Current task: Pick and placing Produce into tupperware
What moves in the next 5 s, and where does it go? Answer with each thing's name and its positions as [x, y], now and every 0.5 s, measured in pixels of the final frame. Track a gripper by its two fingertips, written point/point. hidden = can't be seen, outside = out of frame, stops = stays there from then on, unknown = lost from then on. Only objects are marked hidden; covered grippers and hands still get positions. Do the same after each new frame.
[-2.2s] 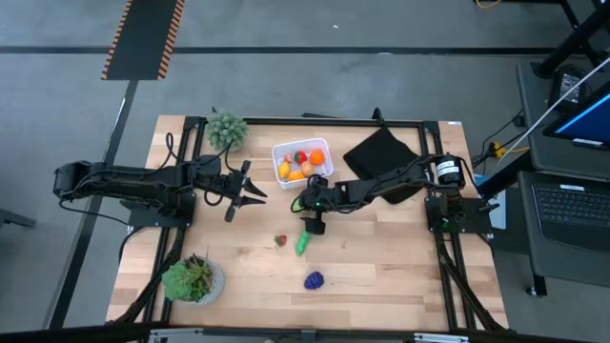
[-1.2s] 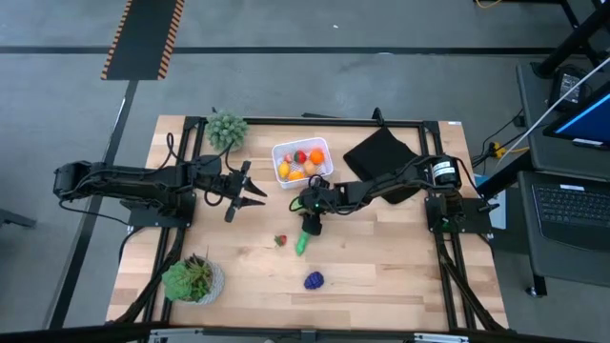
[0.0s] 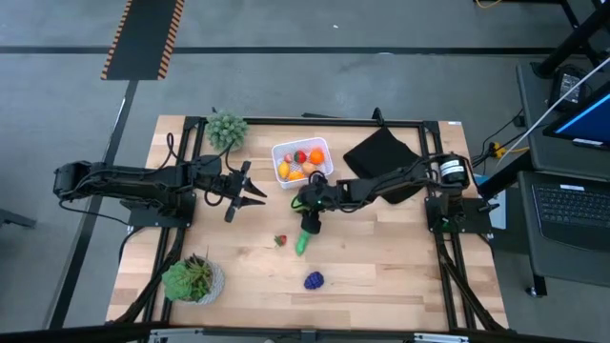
light green toy cabbage: [300, 202] [307, 189] [316, 183] [327, 182] [329, 159] [321, 150] [305, 148] [307, 149] [313, 148] [305, 150] [298, 152]
robot's right gripper: [297, 212]/[299, 200] [298, 198]/[301, 185] [312, 190]/[315, 177] [321, 193]/[322, 180] [323, 164]/[329, 153] [312, 154]/[318, 143] [300, 155]/[305, 144] [309, 159]/[311, 147] [314, 157]/[316, 145] [303, 160]/[305, 148] [297, 163]/[299, 151]

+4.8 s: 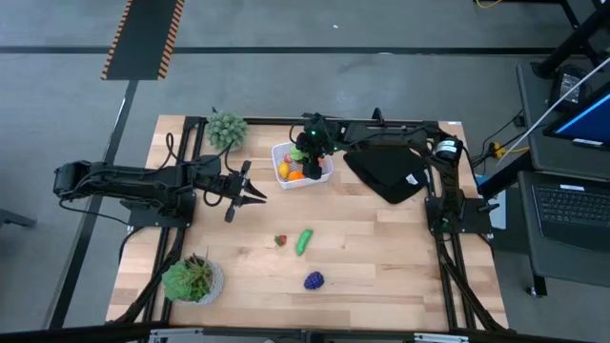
light green toy cabbage: [298, 152] [296, 152] [297, 165] stops
robot's left gripper: [267, 199]/[266, 202] [267, 200]/[267, 201] [267, 199]/[266, 202] [268, 198]/[266, 203] [268, 197]/[266, 204] [270, 191]/[268, 200] [274, 200]/[273, 207] [278, 214]/[279, 219] [277, 232]/[279, 235] [277, 244]/[278, 245] [280, 236]/[282, 241]
robot's right gripper: [298, 163]/[299, 151] [294, 161]/[295, 148] [293, 161]/[295, 146] [302, 166]/[304, 150] [335, 180]/[336, 162] [355, 188]/[356, 171] [355, 188]/[357, 171] [355, 189]/[357, 172] [356, 192]/[357, 176] [356, 200]/[356, 184] [356, 200]/[356, 184]

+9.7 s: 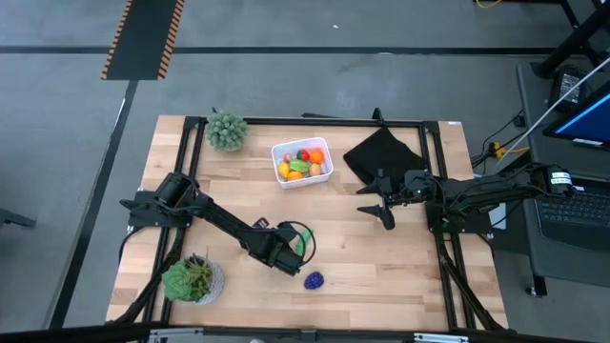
red toy strawberry: hidden hidden hidden hidden hidden hidden [298, 175] [300, 168] [301, 160] stops
robot's left gripper: [278, 238]/[282, 244] [279, 238]/[282, 244] [282, 230]/[285, 236] [282, 217]/[285, 224] [293, 211]/[295, 218] [300, 198]/[301, 205] [301, 176]/[301, 182] [298, 161]/[298, 167] stops

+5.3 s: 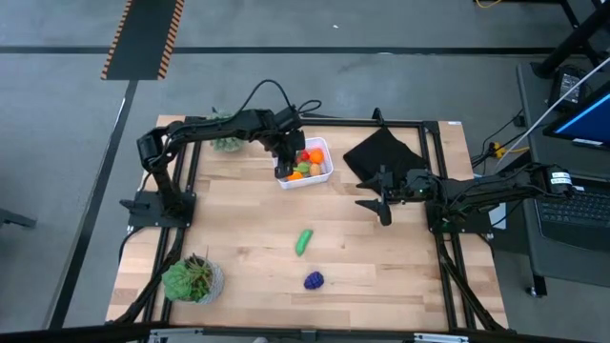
red toy strawberry: [302, 157] [303, 158] [309, 162] [316, 164] [318, 164] [321, 167] stops
robot's left gripper: [296, 160]/[296, 166] [299, 159]/[299, 164] [310, 161]/[310, 166] [319, 163]/[318, 169] [320, 162]/[319, 169] [321, 162]/[320, 172] [323, 156]/[321, 167] [311, 170]/[309, 181] [290, 194]/[288, 206] [284, 212]/[281, 224] [284, 213]/[281, 225]
robot's right gripper: [355, 202]/[356, 187] [355, 203]/[356, 187] [355, 203]/[356, 187] [355, 203]/[356, 188] [355, 203]/[356, 188] [355, 203]/[356, 188] [355, 204]/[356, 188] [356, 205]/[356, 189] [355, 209]/[354, 192] [356, 214]/[354, 196] [356, 215]/[354, 197]

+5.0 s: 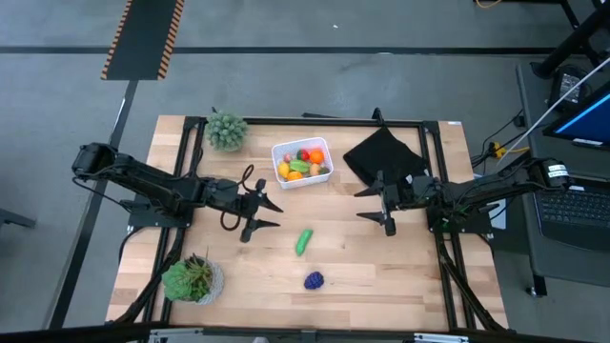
robot's left gripper: [284, 213]/[281, 225] [284, 207]/[284, 219] [295, 214]/[300, 225] [301, 222]/[309, 231] [297, 231]/[305, 241] [296, 231]/[304, 242] [298, 233]/[309, 248] [298, 232]/[309, 246] [297, 234]/[308, 247] [297, 231]/[308, 244] [300, 236]/[306, 244]
robot's right gripper: [356, 215]/[354, 197] [356, 216]/[354, 198] [358, 223]/[354, 206] [360, 229]/[355, 211] [361, 233]/[356, 215] stops

